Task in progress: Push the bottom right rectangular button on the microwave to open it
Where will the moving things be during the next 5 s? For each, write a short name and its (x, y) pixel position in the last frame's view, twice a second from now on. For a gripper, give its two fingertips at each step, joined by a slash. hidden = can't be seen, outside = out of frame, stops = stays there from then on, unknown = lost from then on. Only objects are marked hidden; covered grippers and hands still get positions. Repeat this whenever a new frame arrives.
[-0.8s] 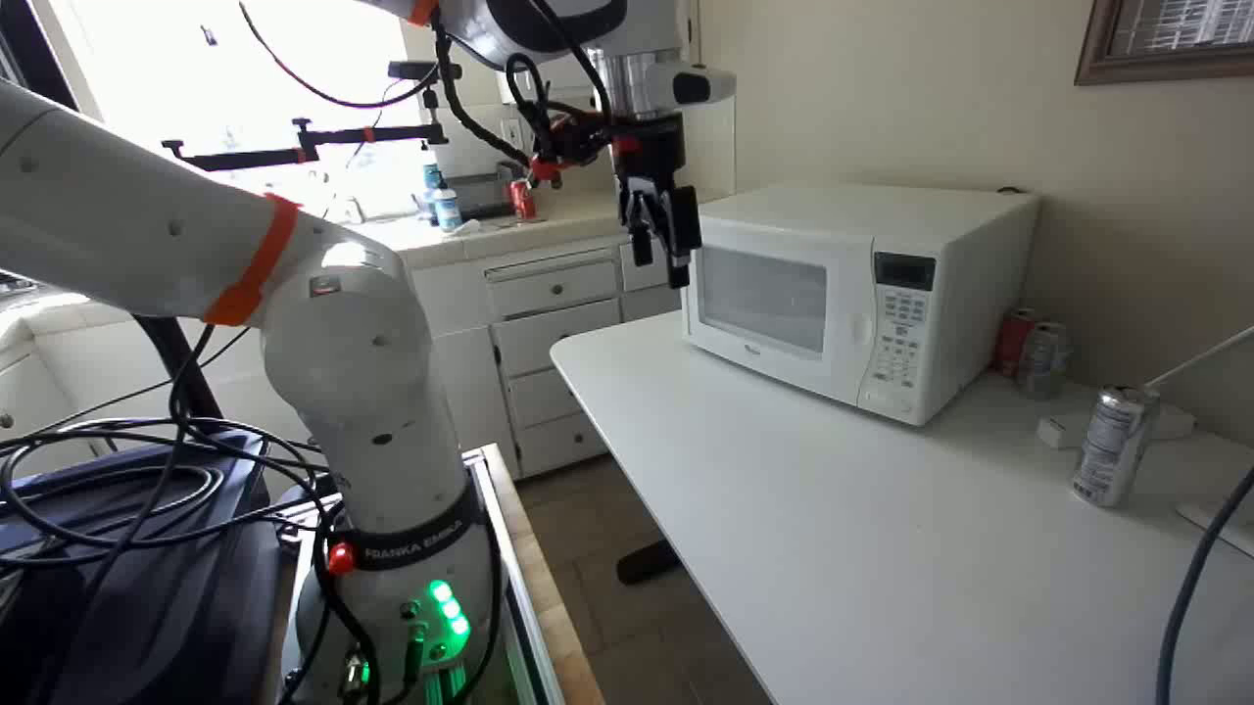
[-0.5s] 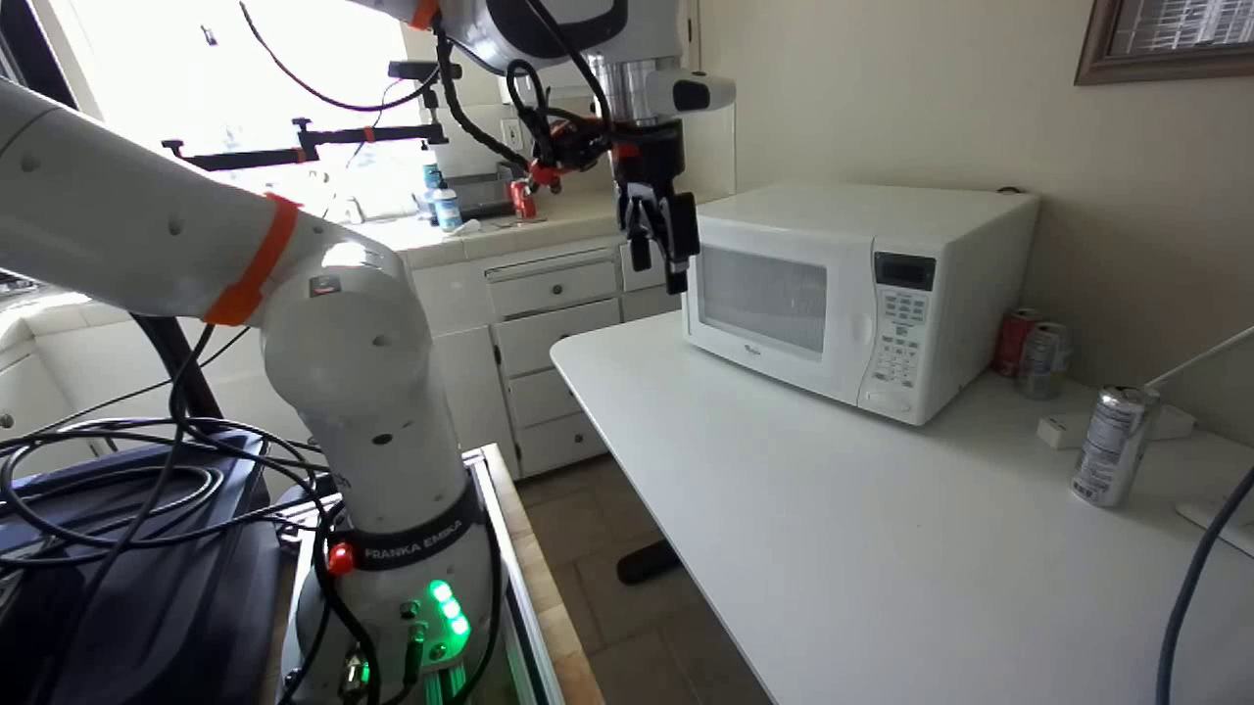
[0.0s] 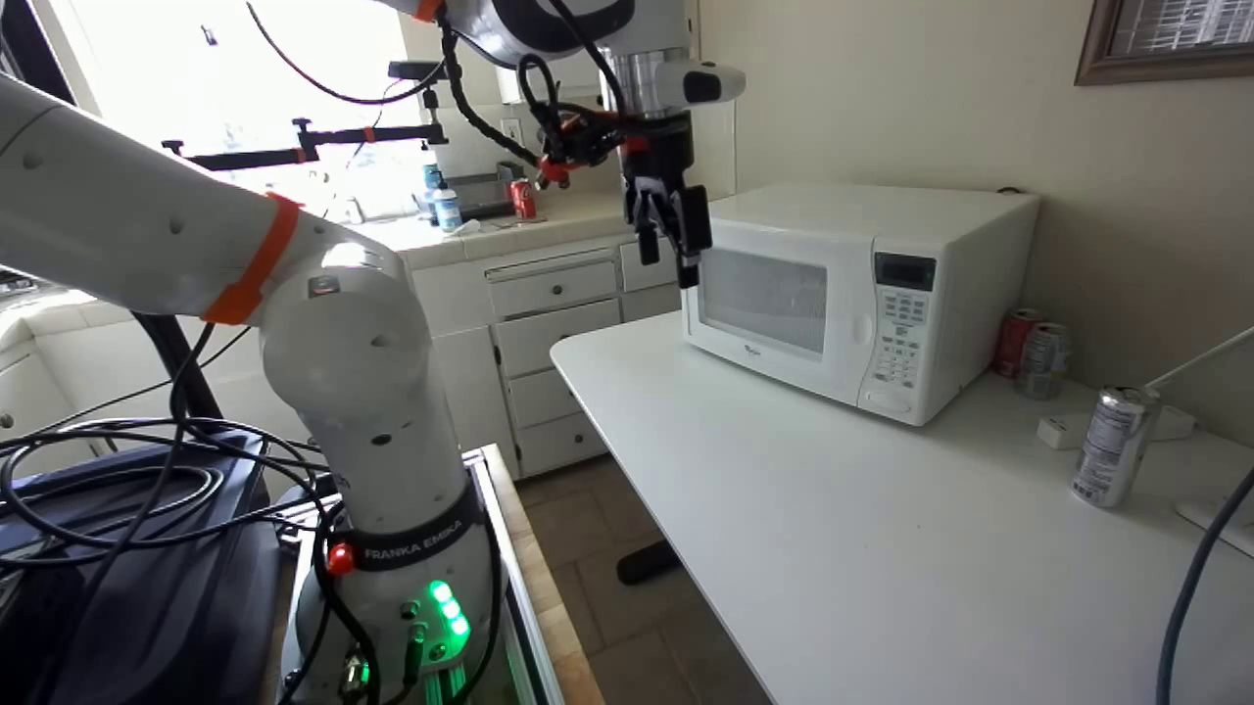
gripper: (691, 288)/(654, 267) (819, 293)/(759, 260) (837, 319)/(787, 272) (829, 323)/(788, 270) (829, 318)/(789, 264) (853, 348)/(832, 285) (849, 396)/(845, 353) (864, 403)/(864, 396) (870, 407)/(870, 406) stops

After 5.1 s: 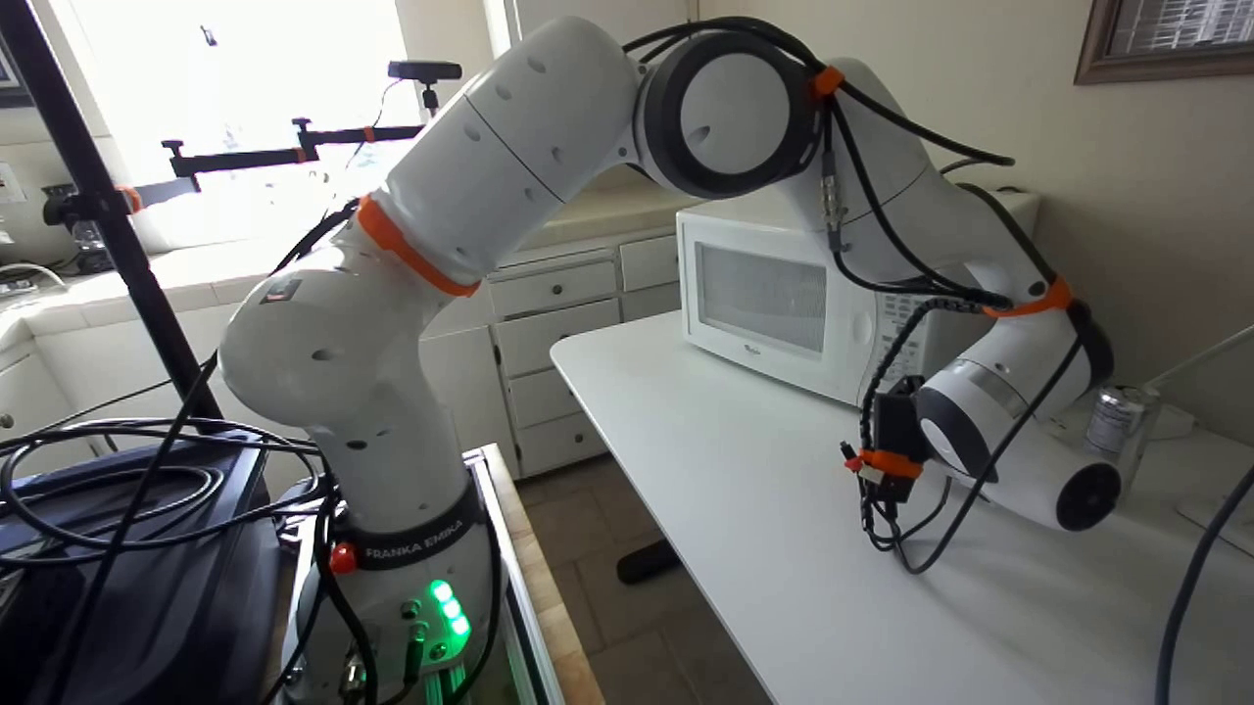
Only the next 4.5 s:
white microwave door: (776, 300) (776, 300) (776, 300) (751, 310) (684, 324) (622, 321) (593, 309) stops
gripper: (876, 408)/(876, 408) (879, 406)/(879, 405) (880, 405)/(880, 404) (882, 403)/(882, 403) (876, 406)/(877, 405) (840, 429)/(840, 410) (822, 417)/(816, 369) (791, 365)/(779, 318) (748, 325)/(732, 281) (727, 317)/(708, 273)

